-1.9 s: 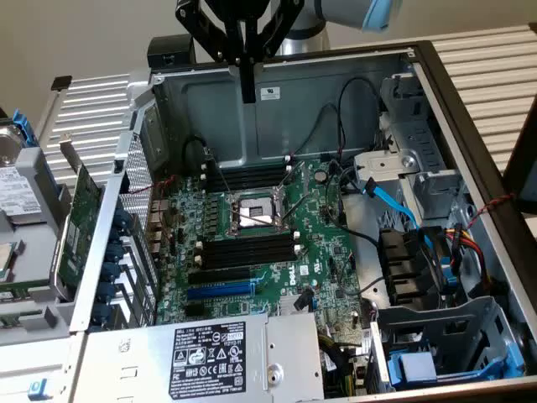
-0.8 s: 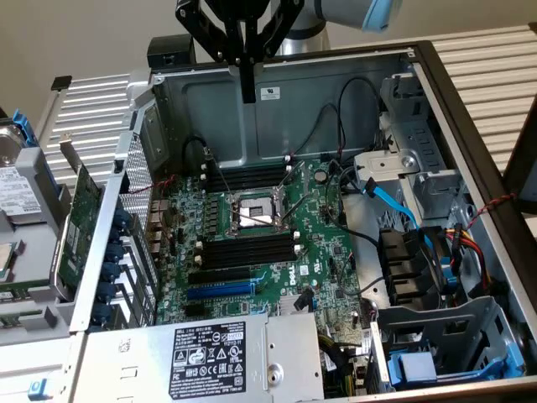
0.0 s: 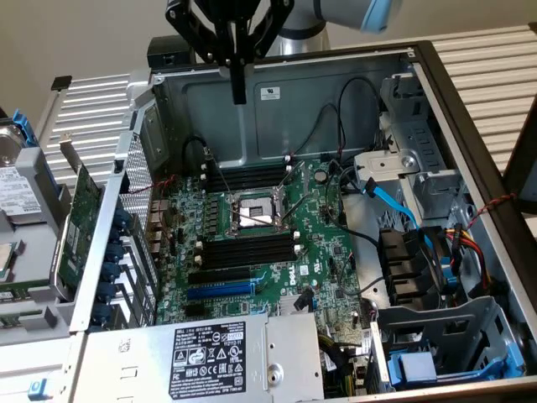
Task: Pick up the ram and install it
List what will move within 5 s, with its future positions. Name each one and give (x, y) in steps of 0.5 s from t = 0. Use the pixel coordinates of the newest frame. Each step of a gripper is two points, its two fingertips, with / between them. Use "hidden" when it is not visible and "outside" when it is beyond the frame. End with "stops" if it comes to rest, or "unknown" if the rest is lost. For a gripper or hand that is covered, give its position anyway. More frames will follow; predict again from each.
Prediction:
black robot gripper: (240, 103)/(240, 101) (220, 106)/(221, 103) (200, 109)/(201, 106) (180, 111)/(181, 109) (160, 114)/(161, 111) (139, 117)/(141, 114) (119, 120)/(121, 117) (99, 123)/(101, 120) (79, 126)/(81, 123) (58, 130)/(62, 126) (39, 133)/(42, 130)

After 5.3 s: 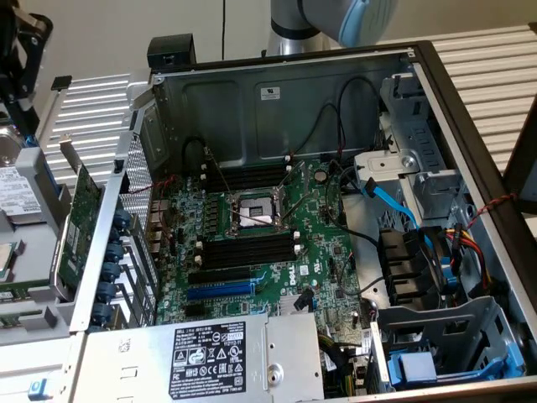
black robot gripper: (28, 135)/(31, 132) (9, 139)/(12, 135) outside outside outside outside outside outside outside outside outside

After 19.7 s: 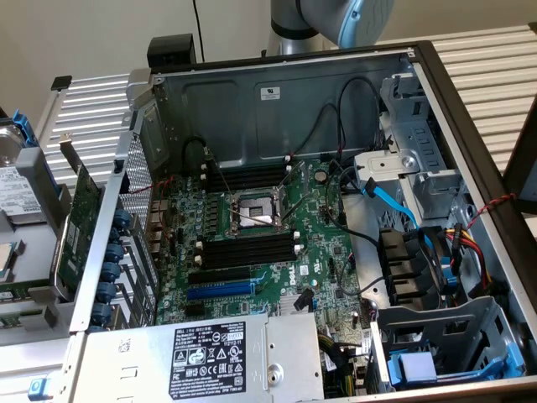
black robot gripper: outside outside outside outside outside outside outside (0, 292)/(6, 276) (0, 301)/(8, 283) (1, 308)/(12, 290) (3, 313)/(14, 294)

